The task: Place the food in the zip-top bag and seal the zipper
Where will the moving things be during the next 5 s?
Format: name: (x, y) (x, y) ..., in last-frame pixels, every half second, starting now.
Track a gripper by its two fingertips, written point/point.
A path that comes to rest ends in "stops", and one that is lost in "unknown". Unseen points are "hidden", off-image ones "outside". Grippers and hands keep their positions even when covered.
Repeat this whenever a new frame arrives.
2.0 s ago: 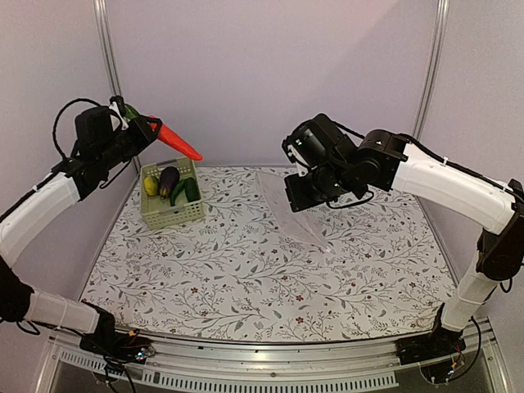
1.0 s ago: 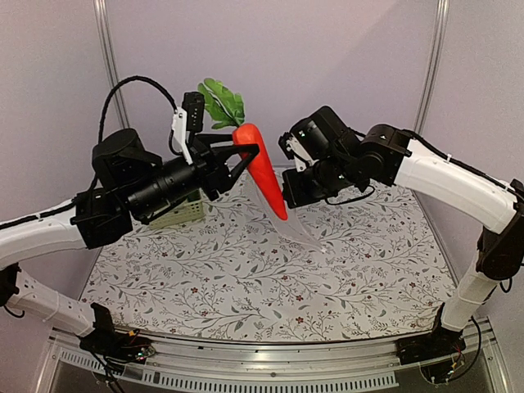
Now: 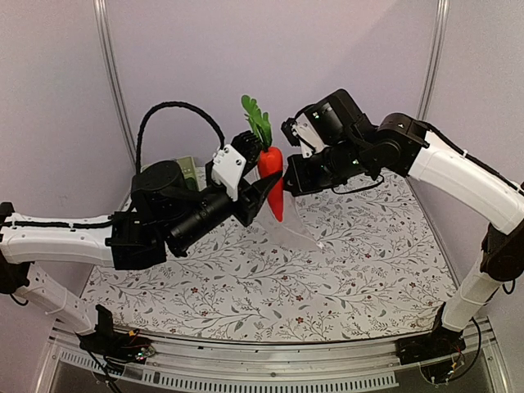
orange toy carrot with green leaves: (269, 166) (281, 218) (293, 230) (299, 234) stops
dark green cucumber: (192, 190) hidden (192, 190) (192, 190) (192, 190) (192, 190) (192, 190) (192, 189) (190, 187) (179, 162) (165, 132)
clear zip-top bag: (284, 208) (282, 201) (282, 198) (282, 195) (280, 195) (278, 197) stops
robot's left gripper: (264, 158)/(279, 172) (256, 169)/(282, 196) (253, 173)/(285, 207) (218, 148)/(248, 164) (157, 166)/(186, 161) (169, 181)/(185, 175) (176, 196)/(189, 190) (184, 195)/(195, 188) (187, 194)/(195, 189) (175, 175)/(184, 170) (159, 145)/(167, 140)
robot's right gripper: (283, 185)/(283, 185) (286, 179)/(286, 179) (287, 178)/(287, 178) (294, 175)/(294, 175) (294, 178)/(294, 178) (294, 182)/(294, 182) (294, 185)/(294, 185) stops

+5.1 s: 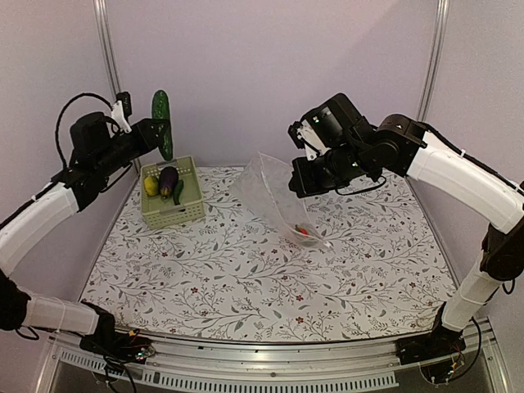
orange toy carrot with green leaves: (302, 233) (302, 233) (300, 235) (300, 235) (298, 236) (301, 240) (307, 246) stops
dark green cucumber: (162, 125) (192, 130) (258, 129) (271, 127) (274, 146) (275, 178) (280, 220) (293, 233) stops
clear zip-top bag: (275, 199) (274, 199) (275, 202) (278, 203) (281, 204) (283, 206) (285, 209) (284, 207) stops
robot's left gripper: (159, 129)/(167, 125) (191, 130)/(198, 132) (255, 129)/(266, 135) (266, 127)/(279, 134) (269, 148)/(283, 156) (265, 159)/(282, 169) (261, 158)/(287, 174) (256, 146)/(286, 163) (215, 131)/(246, 135) (155, 156)/(181, 146) (167, 188)/(183, 181)

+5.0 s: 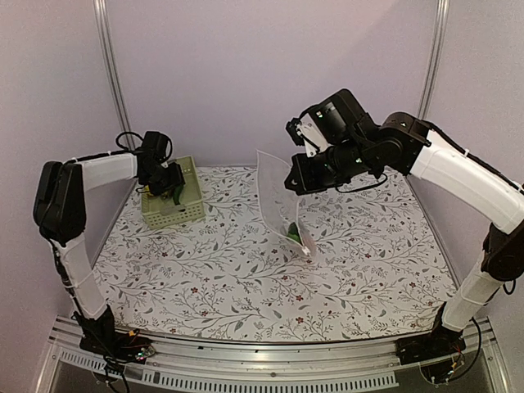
long green chili pepper: (178, 192) (177, 192) (177, 192) (176, 192) (174, 186) (163, 157) (180, 152) (208, 146) (256, 166) (256, 197) (260, 209)
robot's left gripper: (167, 189)/(183, 182) (170, 198)/(182, 193) (170, 199)/(179, 195) (172, 200)/(178, 198) (172, 199)/(176, 197) (160, 167)/(164, 165) (165, 160)/(168, 158) (200, 159)/(203, 159) (250, 180)/(254, 180) (247, 211)/(251, 210) (247, 210)/(252, 209)

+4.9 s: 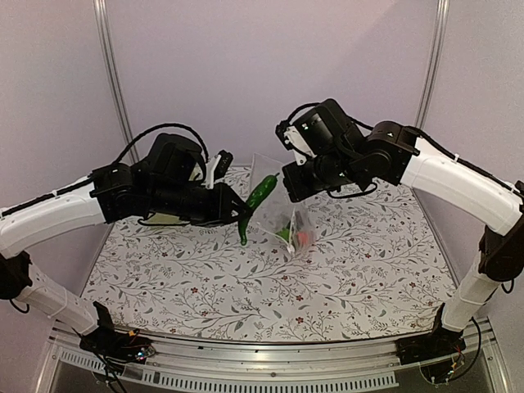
orange toy carrot with green leaves: (299, 237) (304, 241) (305, 242) (305, 236) (290, 239) (266, 238) (259, 239) (288, 242) stops
dark green cucumber: (287, 233) (287, 242) (291, 245) (295, 234) (284, 231) (265, 227) (260, 230) (286, 233) stops
long green chili pepper: (256, 202) (271, 229) (274, 236) (277, 225) (269, 221) (260, 209) (271, 206) (289, 220) (287, 224) stops
clear zip-top bag: (281, 207) (285, 214) (283, 216) (280, 207) (271, 199) (267, 199) (266, 200) (277, 201) (281, 197) stops
robot's left gripper: (246, 215)/(251, 213) (246, 206)/(255, 204) (238, 199)/(260, 192) (222, 190)/(244, 181) (235, 205)/(249, 200) (246, 186)/(246, 186) (236, 188)/(236, 188) (250, 184)/(251, 184) (221, 179)/(244, 170) (161, 167)/(188, 157) (154, 184)/(181, 175)
robot's right gripper: (286, 184)/(286, 184) (278, 196)/(278, 196) (280, 194)/(280, 194) (280, 183)/(280, 183) (278, 175)/(278, 175) (296, 177)/(296, 177) (306, 179)/(306, 179) (291, 168)/(291, 168) (293, 172)/(293, 172) stops

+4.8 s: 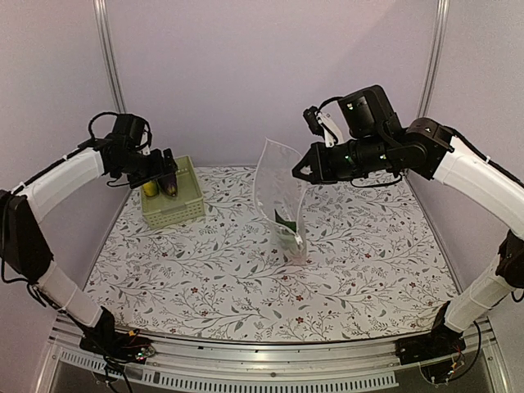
purple eggplant: (168, 181) (168, 181) (168, 181) (167, 181) (167, 181) (164, 180) (165, 169) (175, 144) (216, 157) (252, 180) (253, 197)
robot's left gripper: (150, 179)/(177, 169) (158, 186)/(182, 177) (160, 188)/(180, 181) (159, 193)/(176, 186) (161, 190)/(175, 184) (162, 190)/(173, 185) (155, 176)/(166, 170) (165, 164)/(177, 157) (201, 173)/(208, 168) (245, 198)/(253, 192) (233, 220)/(245, 214)

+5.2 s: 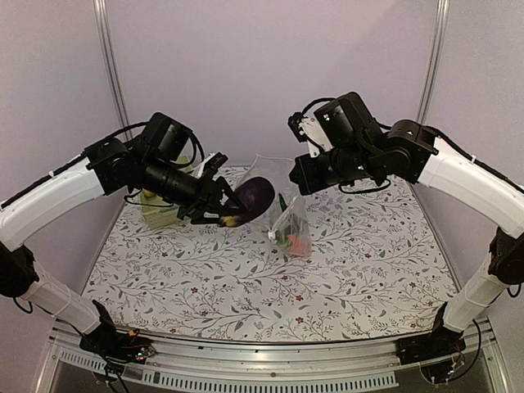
orange toy carrot with green leaves: (296, 242) (300, 243) (304, 245) (304, 244) (296, 248) (289, 250) stops
long green chili pepper: (284, 210) (283, 214) (279, 218) (278, 223) hidden hidden hidden hidden hidden hidden hidden
purple eggplant: (249, 201) (269, 218) (280, 224) (280, 225) (278, 227) (274, 231) stops
clear zip-top bag: (277, 206) (276, 213) (279, 218) (280, 217) (278, 215) stops
robot's left gripper: (232, 219)/(244, 212) (239, 202)/(260, 186) (232, 187)/(252, 169) (180, 146)/(200, 131) (148, 171)/(177, 161) (141, 164)/(164, 159) (139, 170)/(160, 169) (142, 178)/(160, 178) (140, 180)/(158, 180) (140, 184)/(158, 184) (145, 188)/(159, 188)
robot's right gripper: (292, 177)/(292, 177) (285, 186)/(285, 186) (286, 186)/(286, 186) (285, 183)/(285, 183) (287, 181)/(287, 181) (289, 177)/(289, 177) (288, 179)/(288, 179) stops

